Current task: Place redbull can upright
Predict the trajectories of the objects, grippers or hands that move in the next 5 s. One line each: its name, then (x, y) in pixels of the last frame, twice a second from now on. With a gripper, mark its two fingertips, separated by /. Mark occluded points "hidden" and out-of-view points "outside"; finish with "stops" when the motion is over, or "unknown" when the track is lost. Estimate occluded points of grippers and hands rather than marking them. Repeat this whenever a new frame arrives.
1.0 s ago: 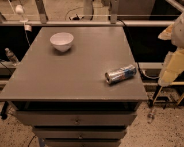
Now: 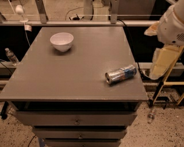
blue and silver Red Bull can: (121, 74) (121, 74) (121, 74) (121, 74) (121, 74) (121, 75) (121, 75) (122, 73) (123, 67) (126, 56) (123, 51)
robot gripper with yellow fingers: (153, 78)/(145, 33) (144, 77)/(123, 39) (139, 82)/(112, 50) (131, 86)/(107, 53) (123, 89)/(102, 57) (119, 87)/(104, 62) (114, 85)/(106, 68) (112, 81)/(107, 69) (114, 73)/(108, 61) (118, 59)/(112, 47) (115, 53)/(110, 41)

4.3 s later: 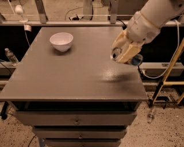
blue and silver Red Bull can: (127, 57) (124, 53) (121, 48) (117, 45) (113, 47) (109, 48) (108, 50) (108, 53) (109, 56) stops
robot gripper with yellow fingers: (119, 61)/(112, 49) (116, 55)/(111, 43) (113, 49)/(109, 37) (109, 45)/(108, 33) (106, 44)/(107, 32) (103, 44)/(106, 32) (103, 45)/(107, 34) (104, 48)/(108, 38) (106, 50)/(110, 41) stops

